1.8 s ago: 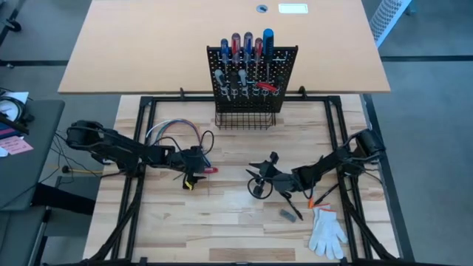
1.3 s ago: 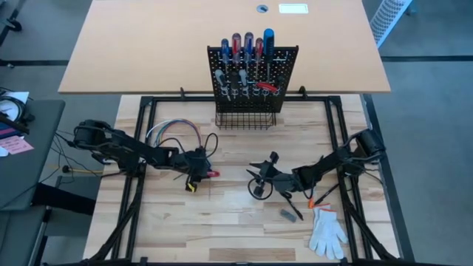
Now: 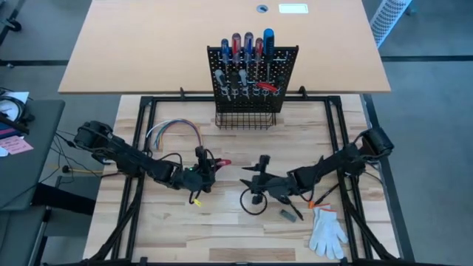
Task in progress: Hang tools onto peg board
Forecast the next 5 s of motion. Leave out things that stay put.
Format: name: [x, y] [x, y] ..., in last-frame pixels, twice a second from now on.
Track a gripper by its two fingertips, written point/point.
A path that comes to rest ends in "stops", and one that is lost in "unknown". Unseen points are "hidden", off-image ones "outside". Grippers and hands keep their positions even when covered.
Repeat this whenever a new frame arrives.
red T-handle hex key: [220, 166] [220, 166] [221, 166] [223, 166] [234, 153] [254, 122] [256, 97] [253, 82] [255, 77] [253, 81] [254, 83]
robot's left gripper: [221, 160]/[221, 164] [221, 160]/[221, 164] [221, 162]/[221, 165] [221, 162]/[221, 166] [215, 151]/[216, 159] stops
robot's right gripper: [240, 179]/[242, 168] [232, 169]/[231, 156] [225, 172]/[224, 160] [225, 166]/[224, 162] [237, 151]/[237, 147] [270, 116]/[271, 113] [255, 95]/[256, 93] [259, 76]/[259, 74] [260, 76]/[261, 75] [258, 79]/[258, 77] [257, 81]/[257, 79]

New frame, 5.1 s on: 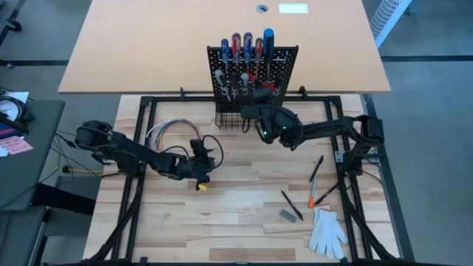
blue T-handle hex key: [194, 166] [194, 166] [194, 166] [194, 166] [194, 166] [194, 166] [194, 166] [194, 166] [198, 167] [210, 171] [219, 174]
robot's left gripper: [213, 150]/[215, 157] [213, 150]/[215, 157] [214, 150]/[215, 158] [212, 150]/[214, 158] [213, 150]/[214, 158] [200, 167]/[199, 175] [191, 172]/[192, 179] [198, 174]/[198, 175] [193, 164]/[193, 164] [217, 169]/[217, 169] [213, 159]/[213, 159]
robot's right gripper: [257, 82]/[257, 79] [260, 84]/[260, 79] [266, 88]/[268, 79] [261, 103]/[264, 93] [268, 136]/[274, 122] [263, 171]/[269, 157] [233, 186]/[236, 173] [225, 189]/[227, 177] [226, 189]/[228, 177] [226, 185]/[228, 172] [227, 166]/[227, 164]

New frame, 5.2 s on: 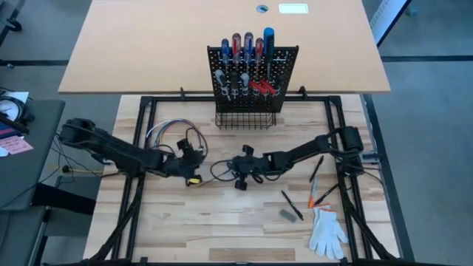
robot's left gripper: [204, 157]/[204, 157] [196, 165]/[196, 165] [197, 165]/[197, 165] [199, 173]/[199, 175] [205, 170]/[205, 179] [205, 171]/[204, 179] [207, 174]/[206, 183] [207, 178]/[206, 186] [207, 182]/[207, 183] [208, 181]/[208, 181] [209, 170]/[209, 170]
robot's right gripper: [230, 167]/[230, 166] [230, 167]/[230, 167] [232, 169]/[232, 168] [235, 167]/[236, 167] [235, 167]/[235, 167] [231, 171]/[231, 171] [232, 171]/[233, 171] [233, 171]/[234, 171] [234, 172]/[234, 172] [228, 167]/[228, 167] [249, 166]/[249, 166]

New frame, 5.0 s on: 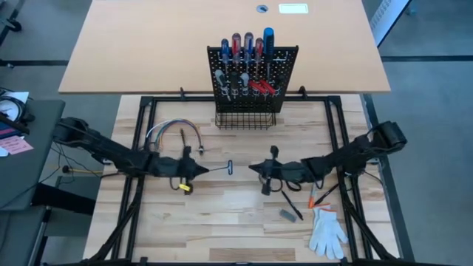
blue T-handle hex key: [217, 169] [224, 181] [227, 185] [231, 183] [232, 183] [229, 184] [225, 185] [224, 185] [224, 185] [225, 181] [227, 175]
robot's left gripper: [209, 170]/[209, 170] [209, 170]/[209, 170] [210, 171]/[210, 171] [210, 172]/[210, 172] [215, 173]/[214, 181] [220, 179]/[219, 188] [221, 179]/[219, 188] [220, 179]/[218, 188] [218, 181]/[217, 186] [218, 181]/[218, 181] [224, 175]/[224, 175]
robot's right gripper: [248, 166]/[249, 166] [234, 182]/[234, 175] [238, 188]/[238, 185] [244, 186]/[244, 186] [247, 186]/[247, 186] [241, 186]/[241, 186] [238, 184]/[238, 184] [241, 185]/[241, 185] [242, 186]/[242, 186] [243, 184]/[243, 182] [259, 178]/[260, 172]

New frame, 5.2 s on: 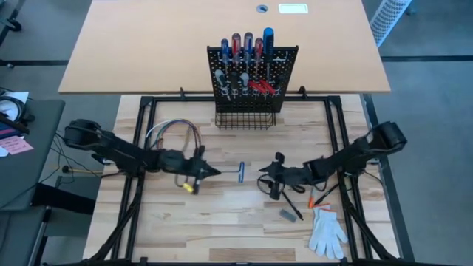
blue T-handle hex key: [228, 172] [222, 181] [222, 181] [227, 168] [223, 167] [221, 168] [220, 169] [221, 169] [222, 166] [222, 164] [214, 167]
robot's right gripper: [257, 179]/[259, 171] [230, 185]/[229, 174] [220, 185]/[219, 177] [225, 170]/[225, 169] [222, 171]/[222, 170] [220, 174]/[220, 173] [221, 172]/[221, 171] [221, 172]/[221, 171] [223, 172]/[223, 170] [235, 174]/[236, 165] [232, 172]/[232, 163]

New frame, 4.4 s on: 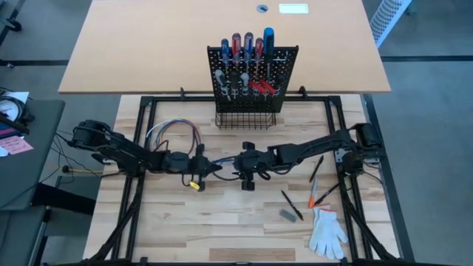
blue T-handle hex key: [223, 163] [216, 166] [209, 169] [210, 170] [212, 168] [231, 146] [266, 99] [278, 69] stops
robot's right gripper: [233, 174]/[233, 165] [233, 172]/[234, 163] [223, 182]/[223, 172] [218, 179]/[218, 176] [219, 177]/[219, 177] [231, 161]/[231, 161] [263, 115]/[263, 115] [276, 97]/[276, 97] [287, 93]/[287, 93] [289, 88]/[289, 88] [290, 87]/[290, 87]

